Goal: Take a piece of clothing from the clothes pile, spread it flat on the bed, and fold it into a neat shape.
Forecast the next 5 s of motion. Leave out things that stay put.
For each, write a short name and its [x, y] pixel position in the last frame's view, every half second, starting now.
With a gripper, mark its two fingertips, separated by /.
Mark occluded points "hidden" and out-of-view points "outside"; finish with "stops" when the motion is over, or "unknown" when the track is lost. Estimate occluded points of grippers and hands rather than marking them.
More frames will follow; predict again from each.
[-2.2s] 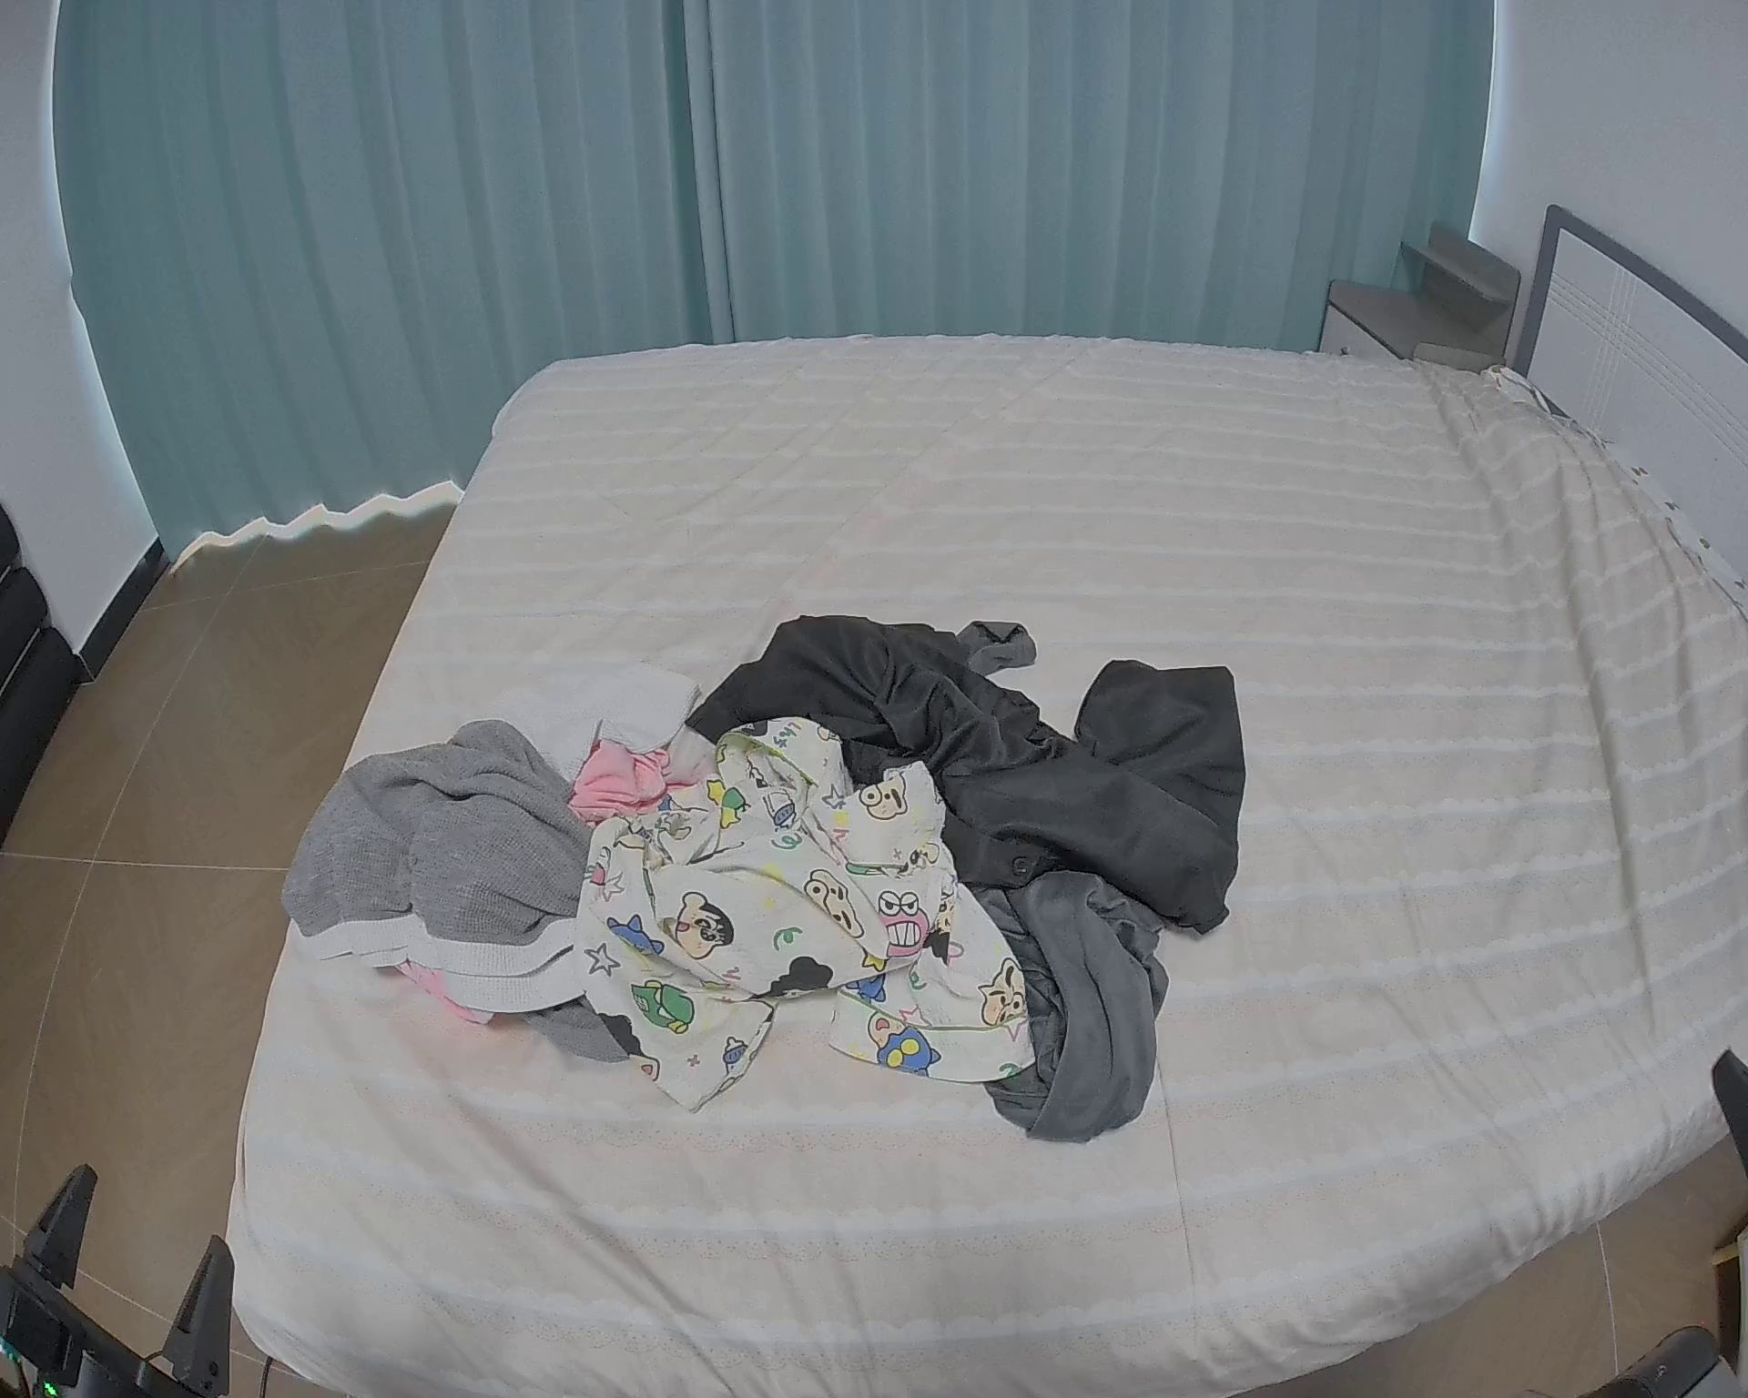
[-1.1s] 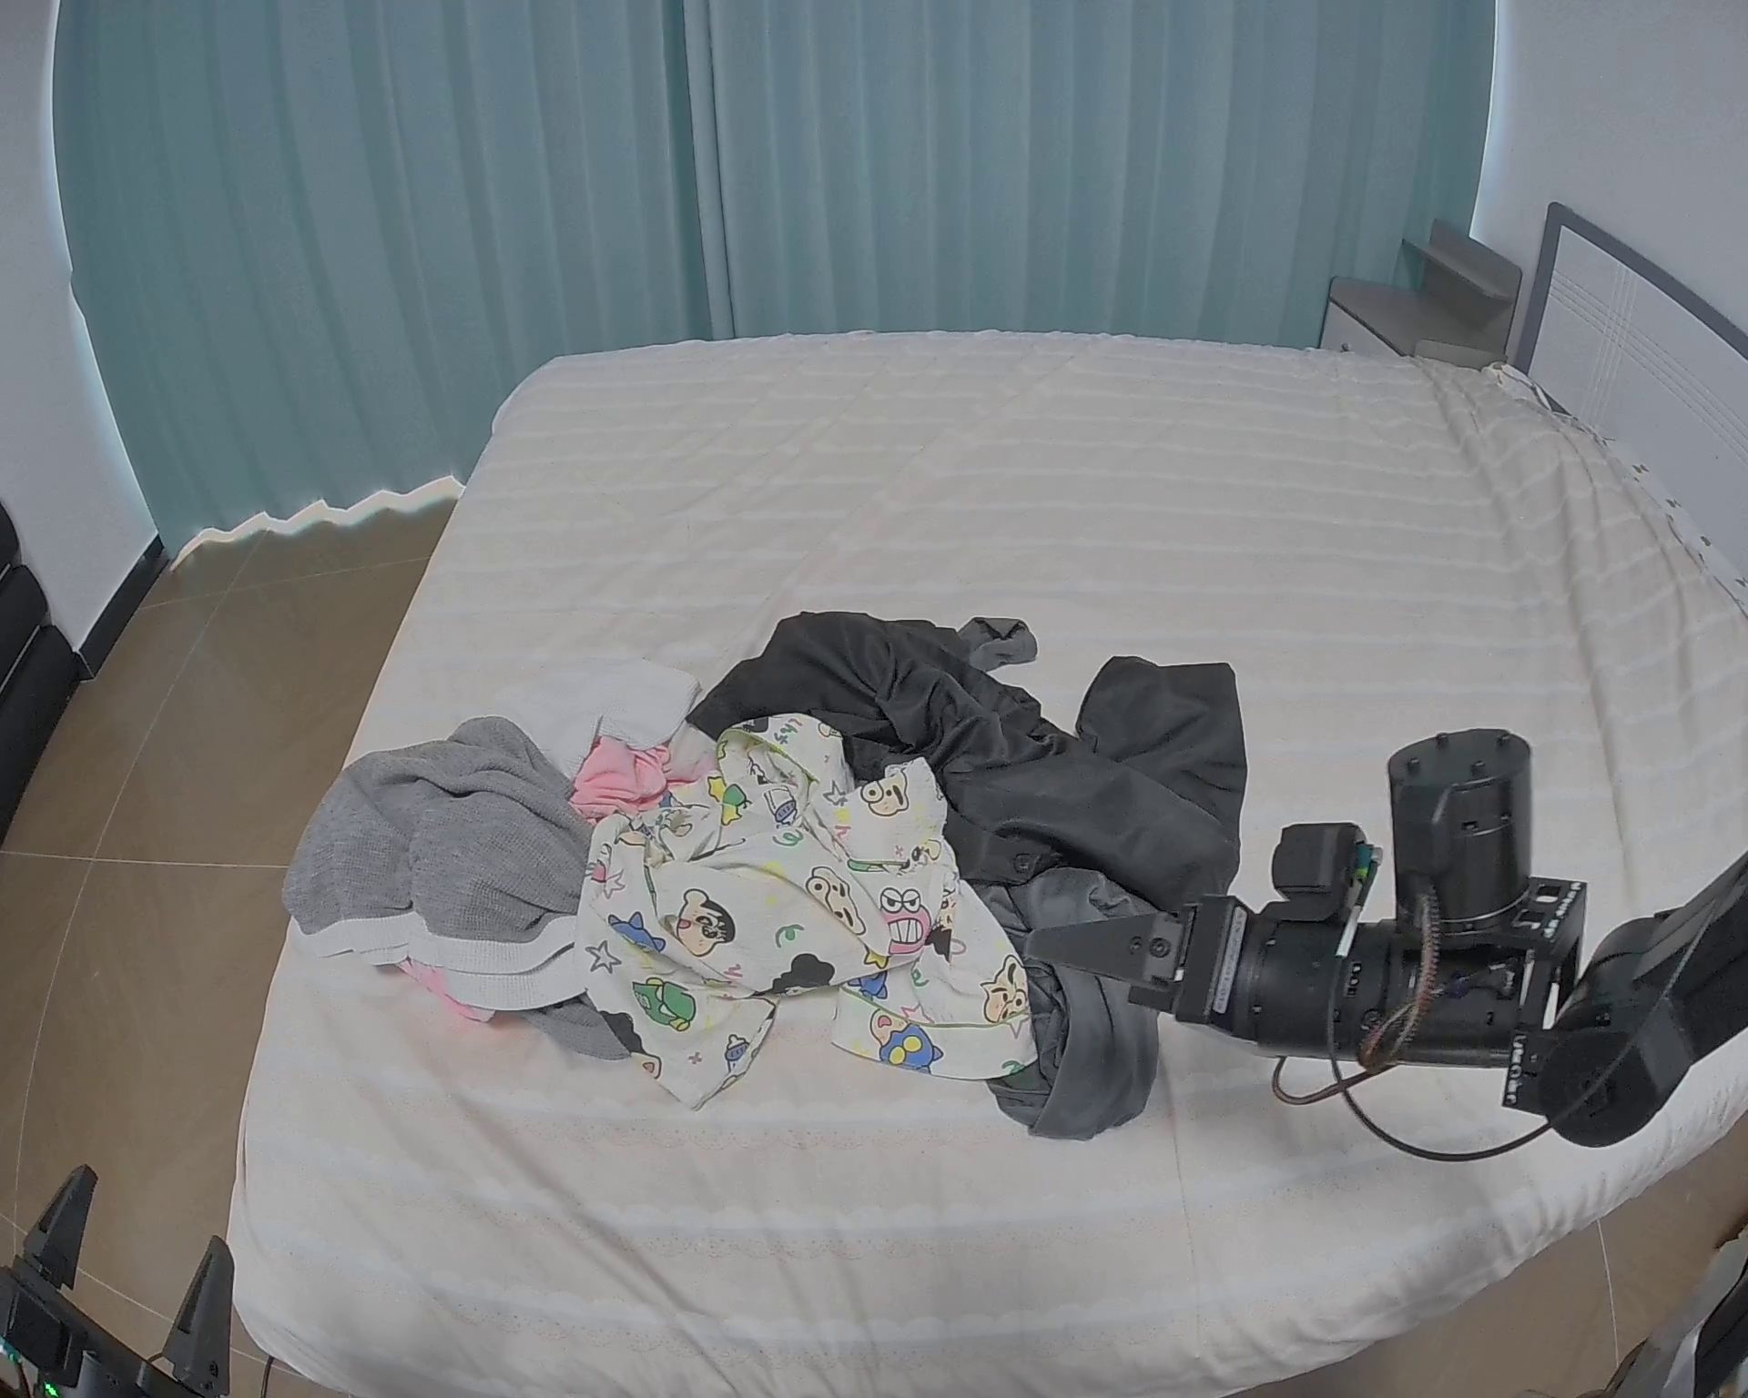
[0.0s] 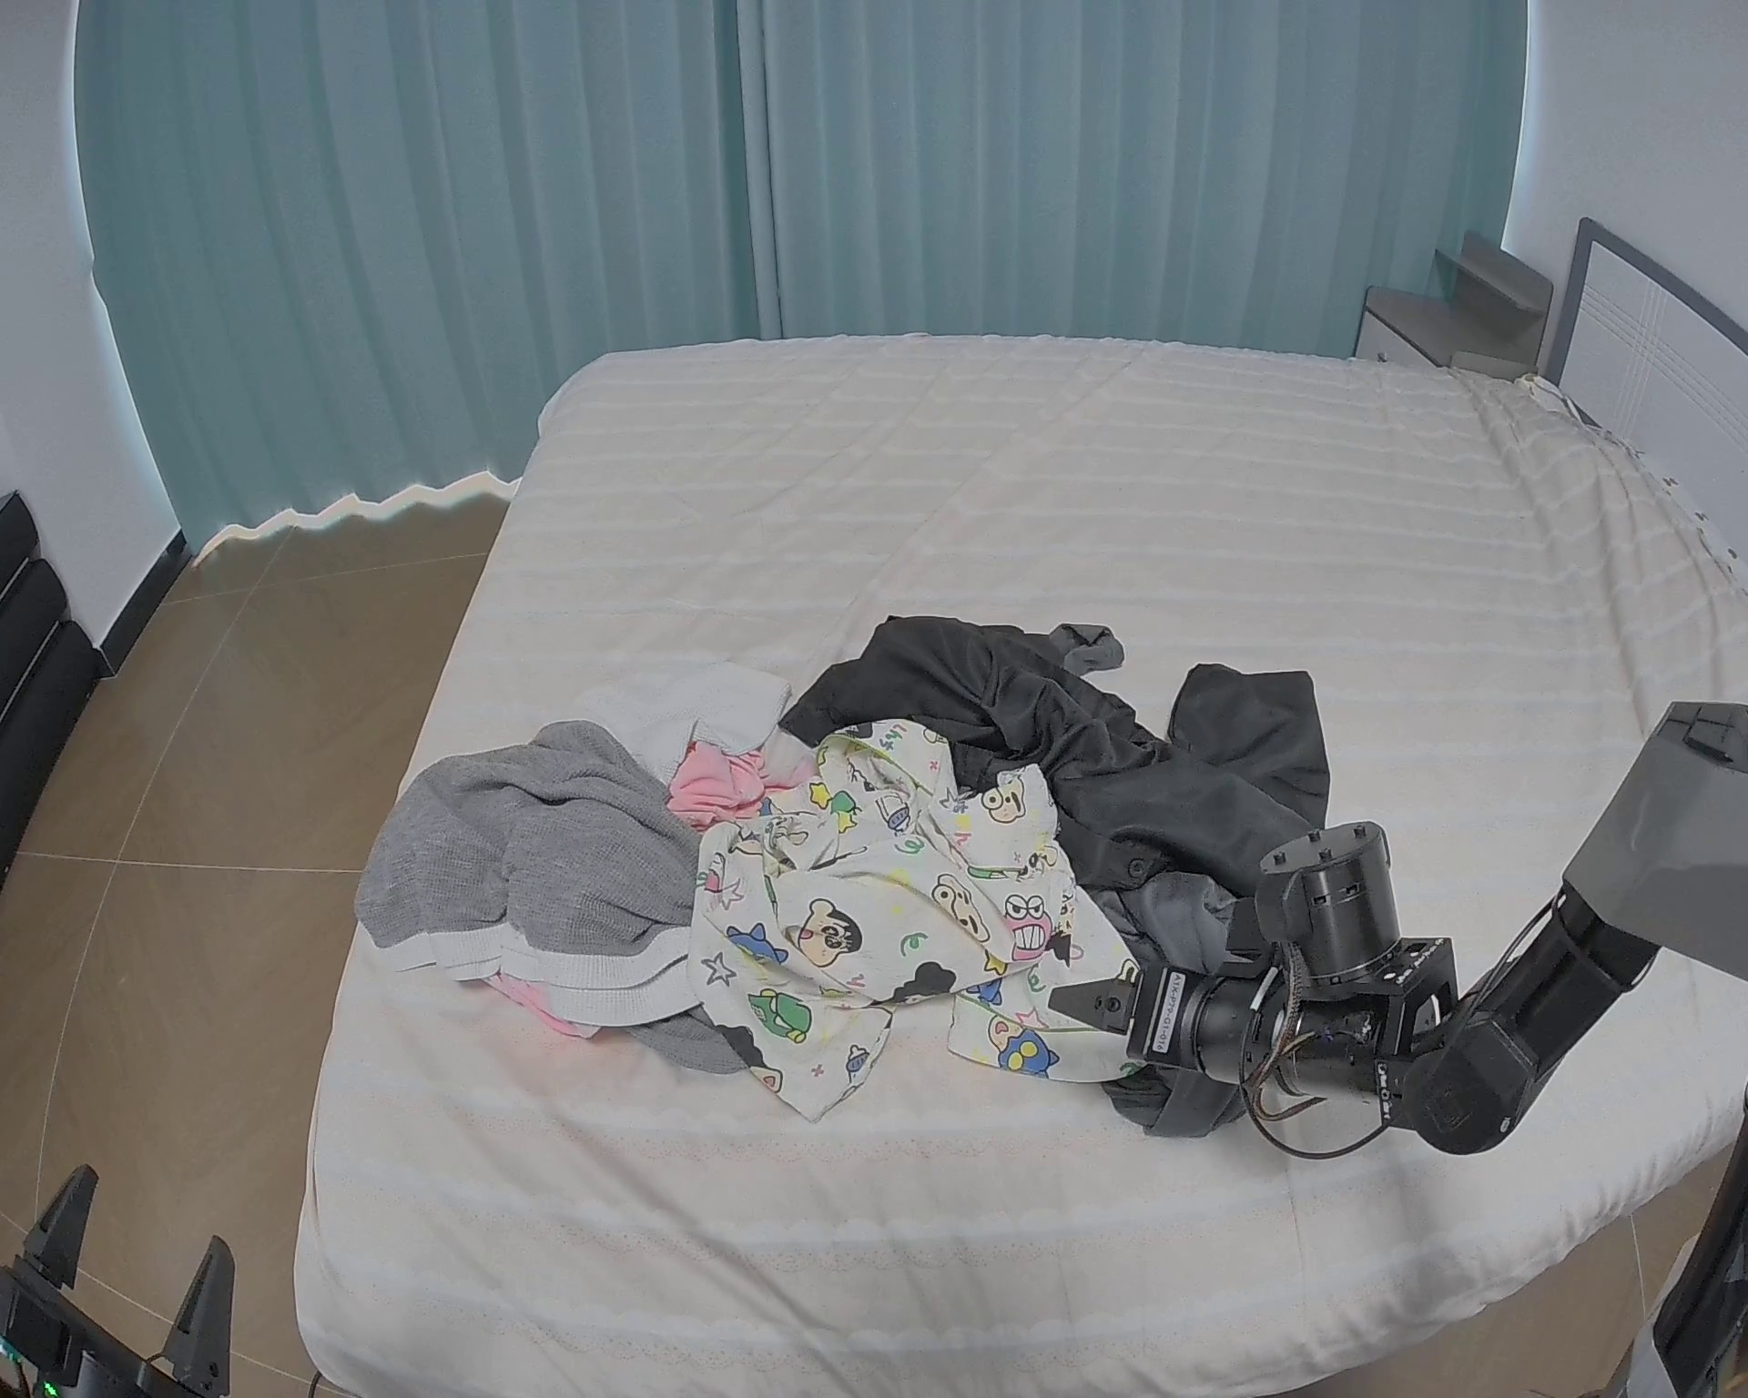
white cartoon-print shirt: [901, 912] [901, 909] [901, 906] [901, 906] [904, 909] [915, 937] [920, 939] [920, 939] [920, 939] [922, 933] [938, 911]
robot's right gripper: [1053, 985]/[1166, 1013] [1046, 1001]/[1157, 1021] [995, 982]/[1105, 1000] [1041, 998]/[1057, 1000] [1068, 1001]/[1074, 1002] [1095, 1119]/[1106, 1119] [1003, 1011]/[1127, 1018] [1024, 932]/[1143, 951] [961, 963]/[1082, 971] [1030, 971]/[1035, 971] [1079, 890]/[1085, 891]

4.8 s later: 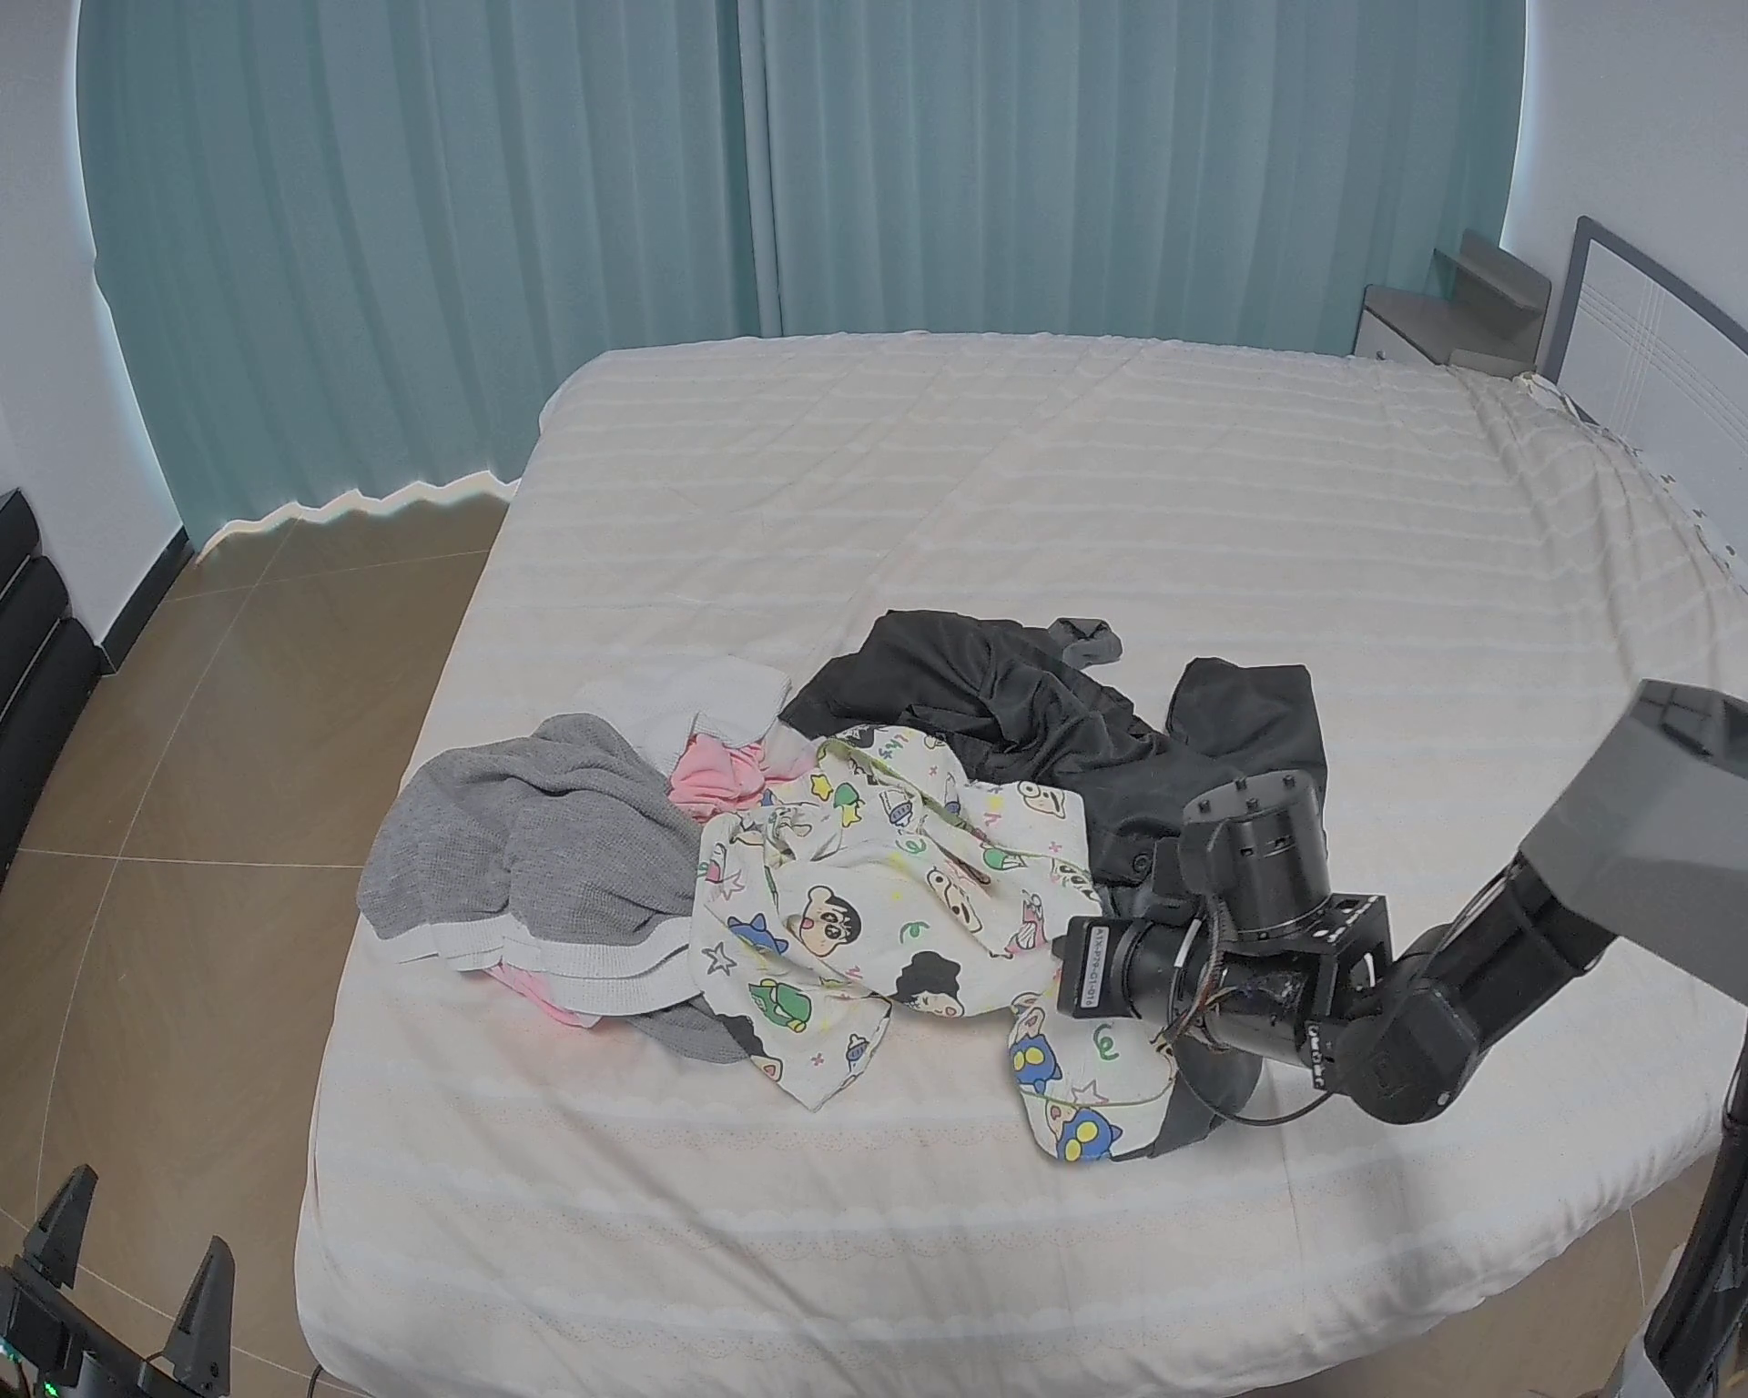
white cartoon-print shirt: [923, 923] [961, 893] [1002, 822] [1043, 751] [1063, 687] [1000, 657] [977, 656] [983, 660] [991, 655] [1011, 650] [1029, 649]
robot's left gripper: [89, 1179]/[213, 1249] [89, 1179]/[214, 1250] [11, 1107]/[115, 1207] [106, 1025]/[229, 1244] [502, 1037]/[598, 1231] [678, 1038]/[826, 1186] [758, 1029]/[920, 1151] [783, 1014]/[945, 1115] [819, 965]/[988, 1037] [775, 965]/[939, 1036] [720, 931]/[886, 1002]
robot's right gripper: [1056, 929]/[1062, 930] [1116, 790]/[1123, 792] [1213, 580]/[1218, 584] [1232, 346]/[1237, 352] [1119, 129]/[1125, 138] [1020, 121]/[1027, 129] [1016, 162]/[1024, 170] [1035, 163]/[1043, 172] [1042, 158]/[1049, 166] [1081, 165]/[1088, 173] [1101, 168]/[1108, 176]

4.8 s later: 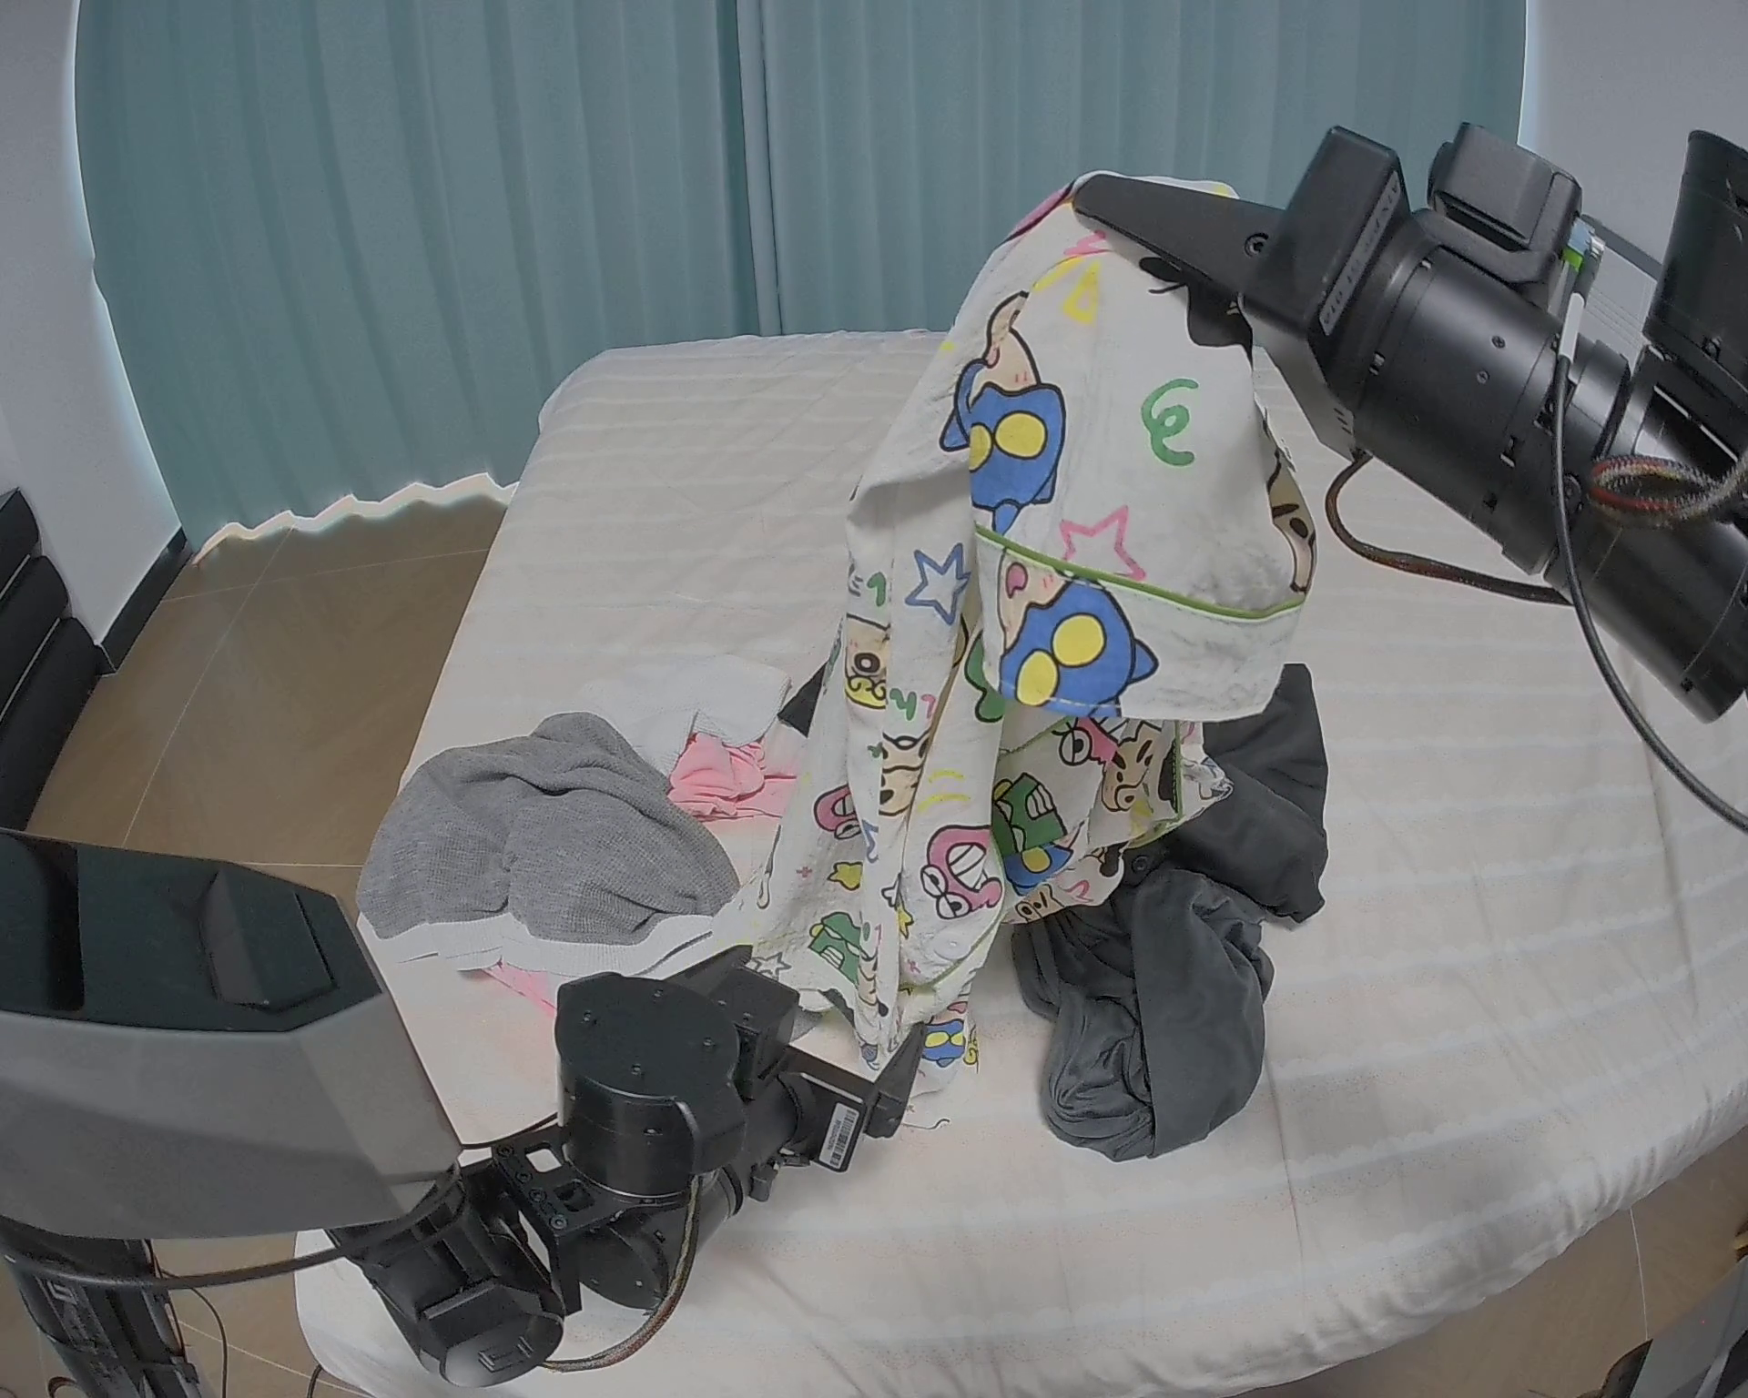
white cartoon-print shirt: [1027, 647] [1032, 653] [1039, 650] [1047, 648] [1054, 647] [1060, 647] [1066, 647] [1071, 647] [1090, 690] [1097, 751] [1043, 735]
robot's left gripper: [741, 949]/[905, 1017] [702, 951]/[865, 1024] [730, 935]/[897, 1007] [777, 926]/[944, 992] [804, 930]/[971, 994] [726, 932]/[889, 990] [758, 906]/[919, 967] [797, 900]/[936, 955] [839, 948]/[846, 950] [730, 806]/[738, 807] [497, 593]/[505, 593]
robot's right gripper: [1100, 162]/[1106, 170] [1110, 174]/[1116, 182] [1114, 175]/[1120, 183] [1119, 169]/[1125, 177] [1123, 171]/[1129, 179] [1151, 164]/[1157, 172] [1154, 173]/[1160, 181] [1154, 176]/[1160, 184] [1191, 194]/[1197, 202] [1346, 358]/[1350, 363] [1490, 436]/[1494, 440]

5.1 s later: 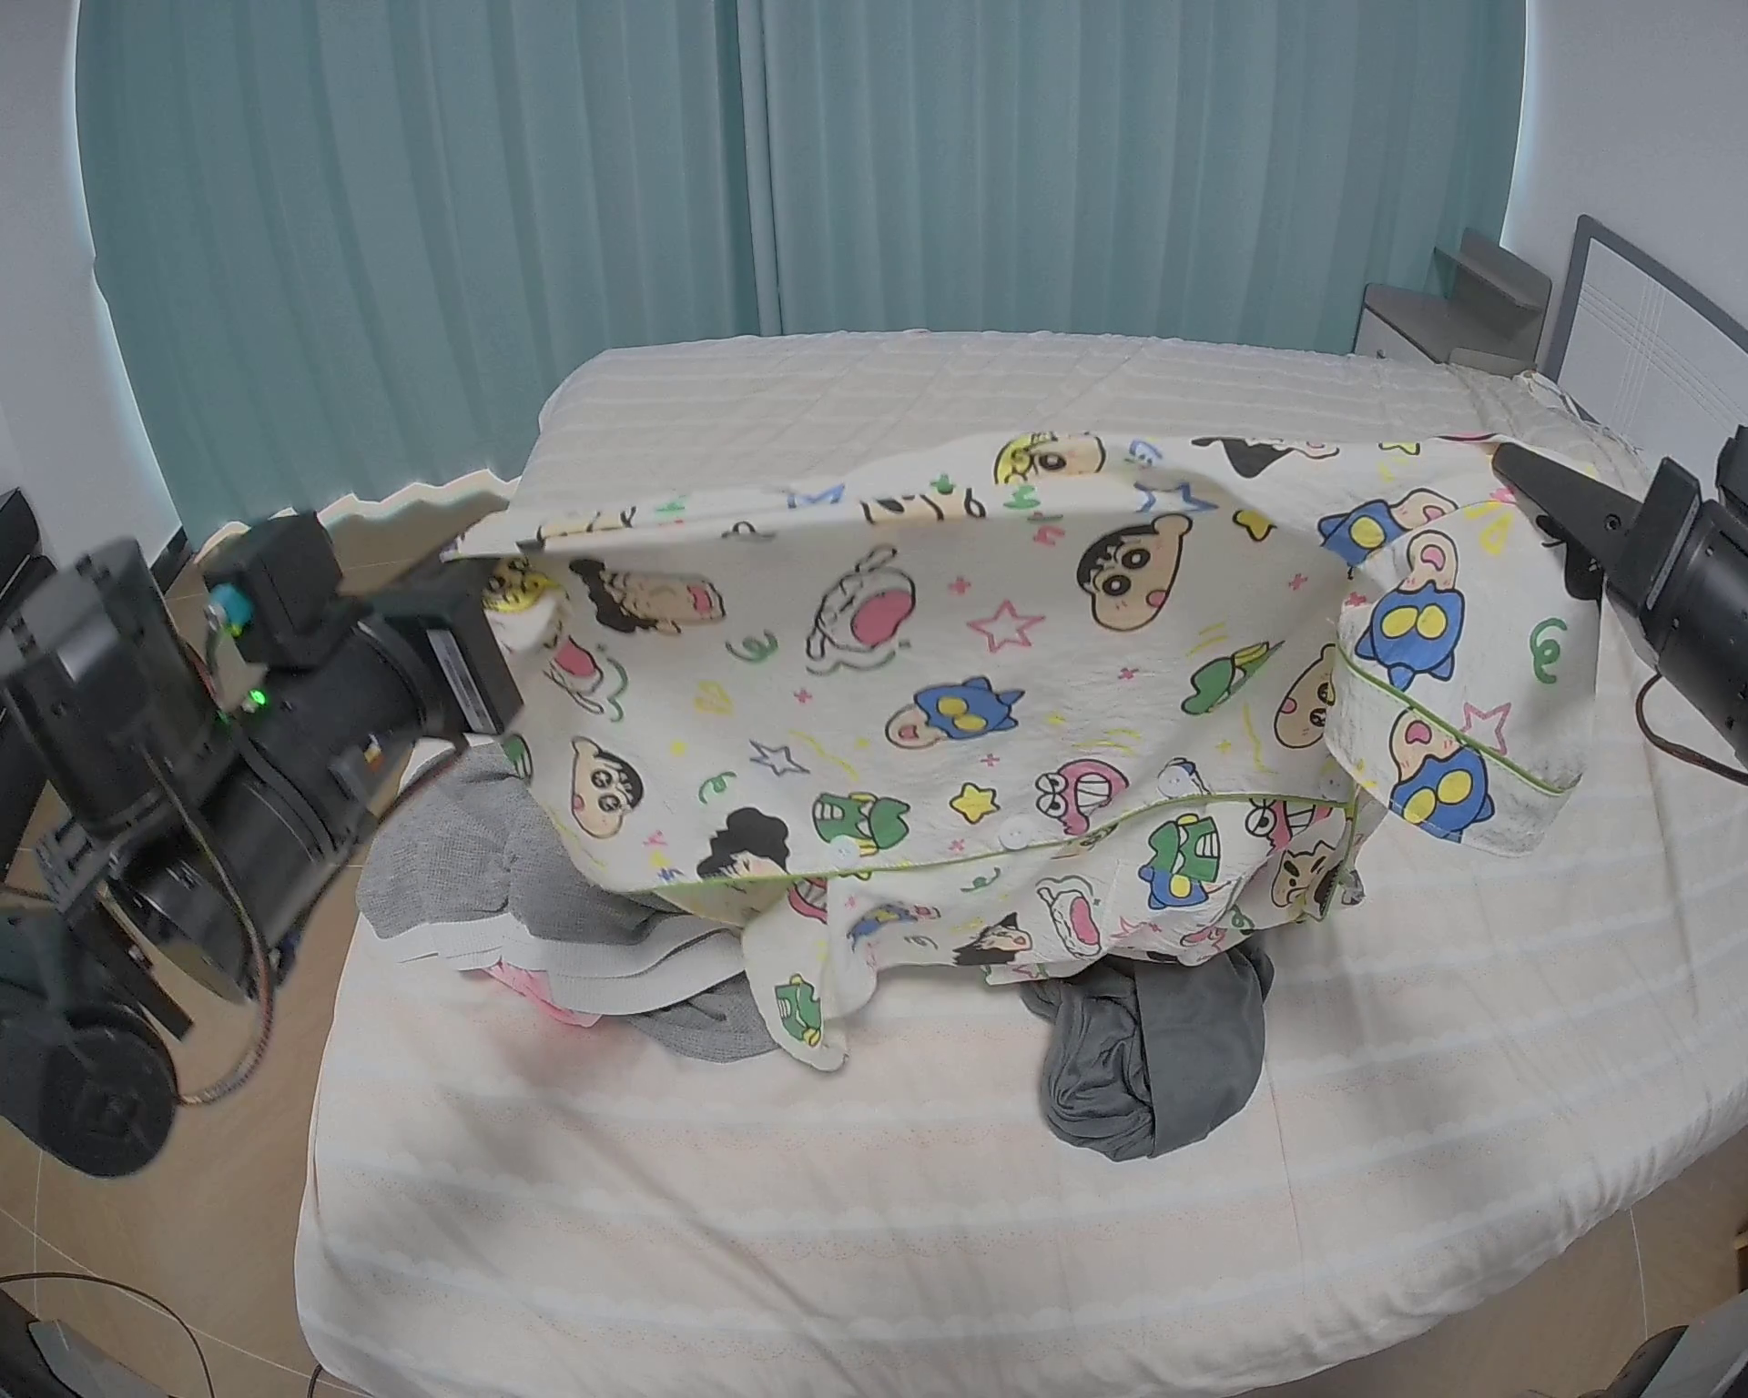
white cartoon-print shirt: [1038, 707] [1000, 658] [971, 627] [965, 632] [972, 647] [980, 663] [985, 682] [988, 682] [986, 666] [991, 672] [997, 683]
robot's left gripper: [464, 529]/[472, 528] [272, 269]/[279, 266] [211, 339]/[217, 336] [184, 367]/[190, 363] [198, 384]/[204, 380] [214, 377]/[220, 373] [207, 374]/[213, 371] [208, 374]/[214, 371] [214, 379]/[220, 375] [217, 381]/[223, 378] [223, 404]/[229, 401]
robot's right gripper: [1511, 436]/[1514, 440] [1599, 414]/[1601, 418] [1638, 438]/[1639, 443] [1672, 480]/[1672, 484] [1672, 472]/[1671, 475] [1688, 447]/[1688, 451] [1697, 456]/[1697, 460] [1695, 418]/[1695, 423] [1680, 420]/[1680, 425] stops

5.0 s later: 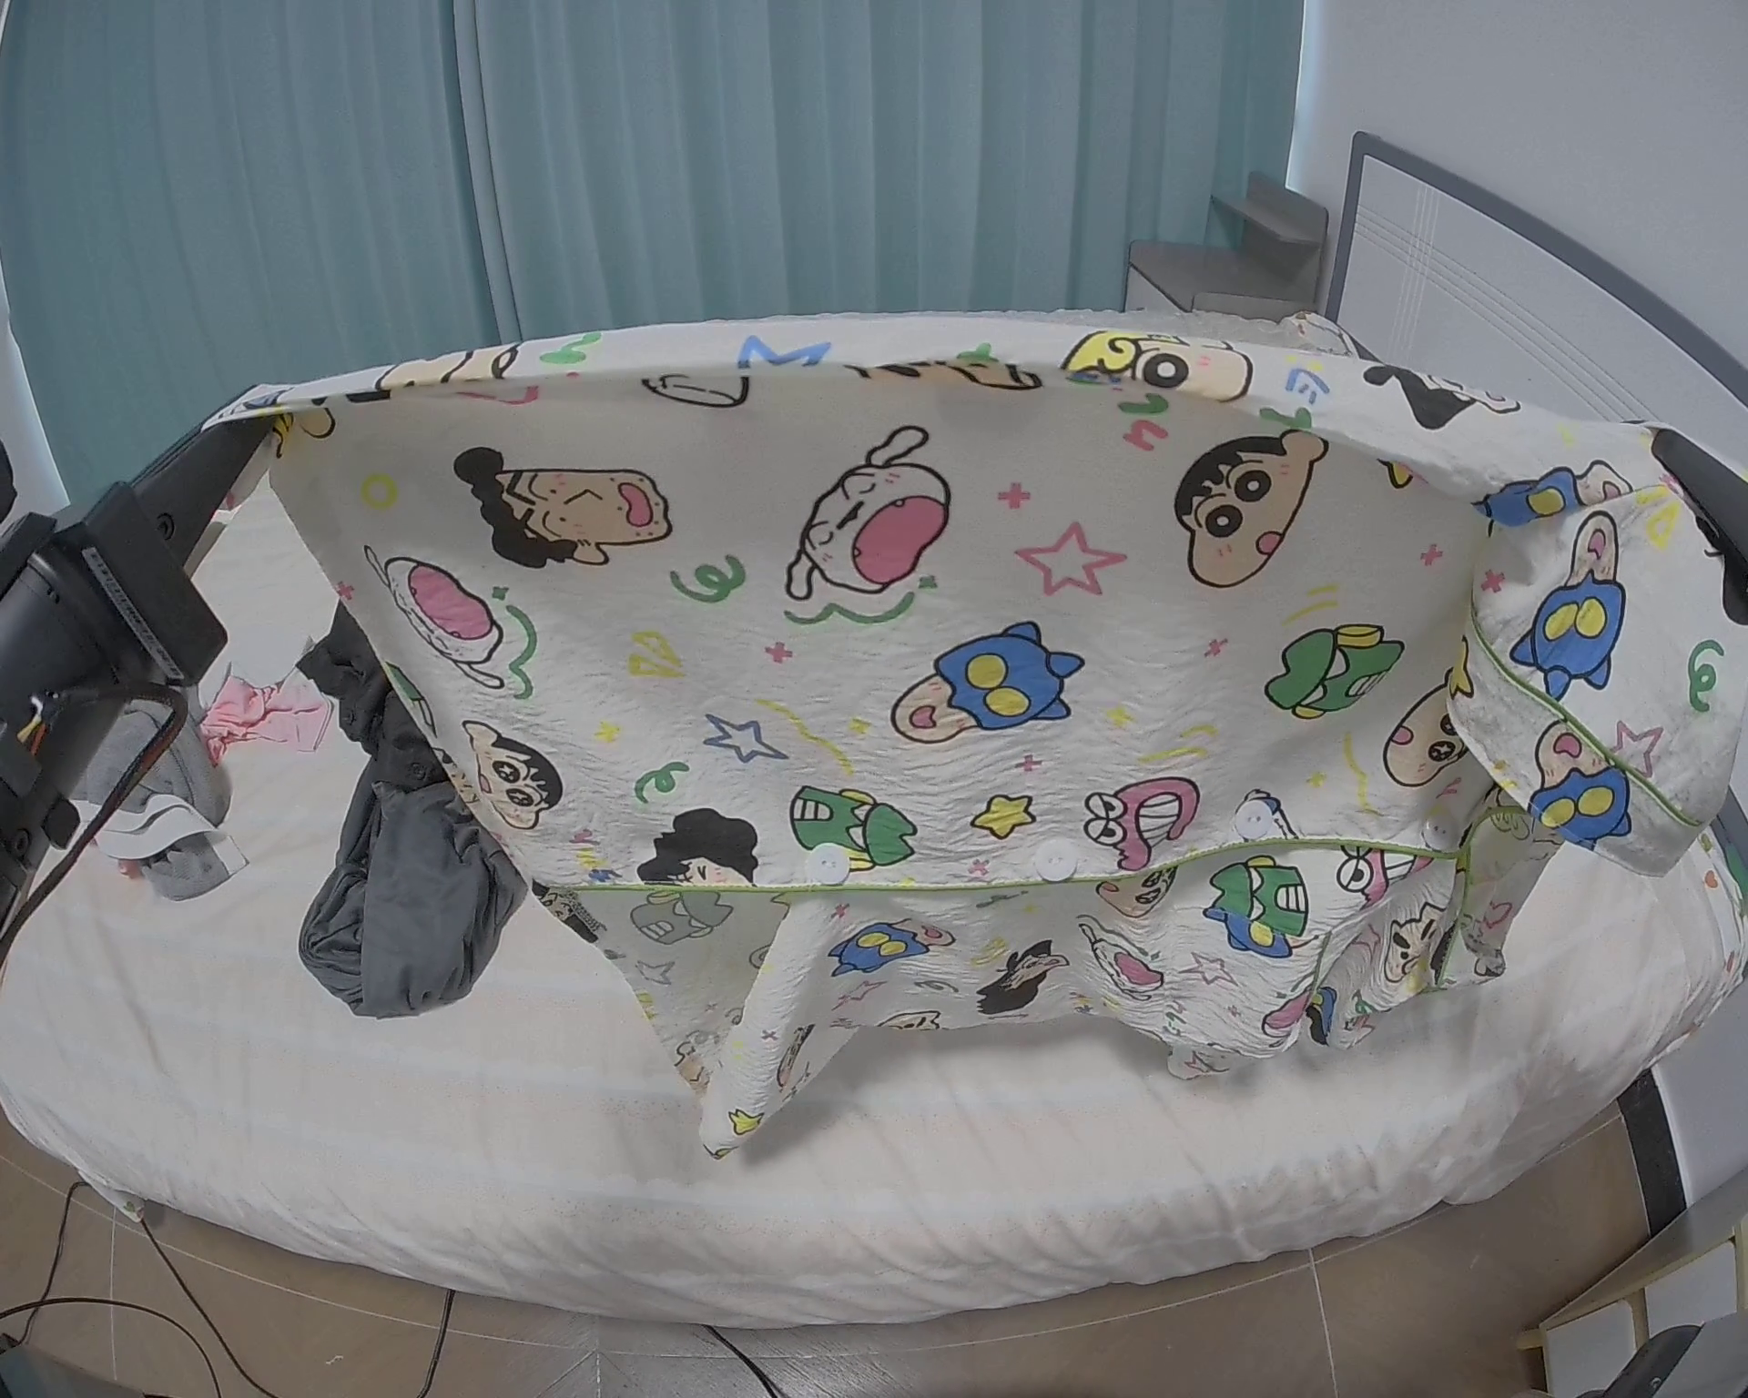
white cartoon-print shirt: [997, 683] [984, 751] [972, 819] [1004, 872] [1028, 913] [1027, 948] [1032, 986] [1030, 1003] [1030, 1027] stops
robot's left gripper: [223, 404]/[229, 401] [197, 439]/[203, 436] [154, 470]/[159, 468] [284, 635]/[291, 635] [454, 626]/[462, 626] [588, 587]/[595, 587] [694, 632]/[700, 632] [688, 676]/[694, 675] [626, 699]/[720, 687] [532, 670]/[644, 644] [507, 778]/[623, 734]
robot's right gripper: [1674, 421]/[1674, 426] [1706, 443]/[1706, 447] [1731, 480]/[1730, 484] [1611, 641]/[1613, 644] [1526, 637]/[1530, 639] [1455, 655]/[1459, 657] [1384, 716]/[1388, 719] [1322, 712]/[1325, 715] [1272, 716]/[1337, 774] [1356, 667]/[1413, 742] [1315, 688]/[1366, 781]

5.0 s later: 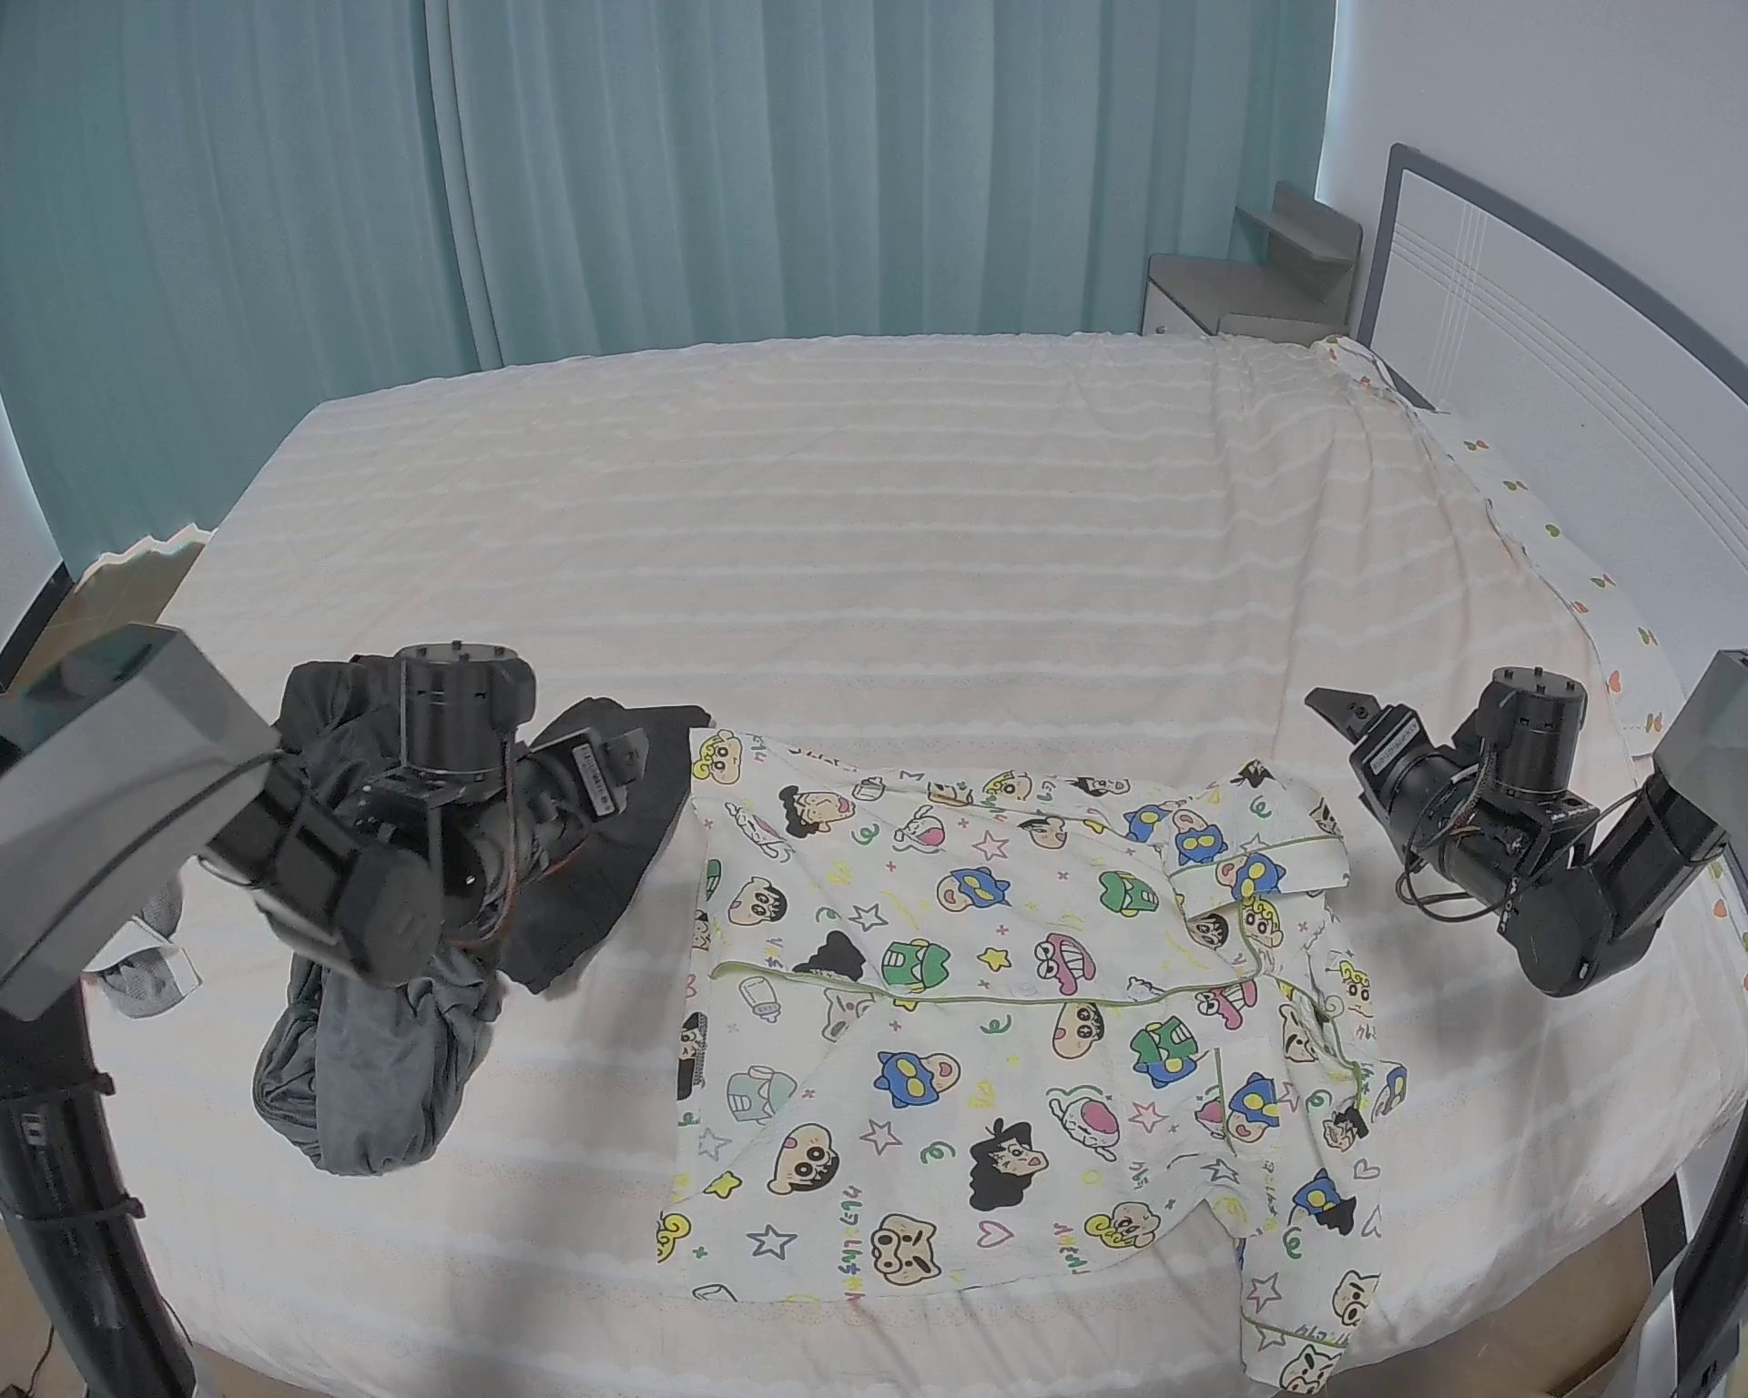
robot's left gripper: [507, 778]/[623, 734] [519, 1076]/[605, 1005] [507, 1169]/[561, 1095] [496, 1158]/[547, 1082] [495, 1157]/[545, 1081] [494, 1156]/[545, 1080] [495, 1157]/[545, 1081] [498, 1162]/[549, 1086] [501, 1170]/[553, 1094] stops
robot's right gripper: [1315, 688]/[1366, 781] [1193, 817]/[1260, 908] [1131, 849]/[1215, 924] [1127, 805]/[1221, 865] [1157, 577]/[1244, 644] [1167, 562]/[1252, 621] [1187, 620]/[1273, 679] [1314, 777]/[1381, 835] [1396, 915]/[1447, 959] [1324, 926]/[1378, 964] [1325, 936]/[1361, 982]

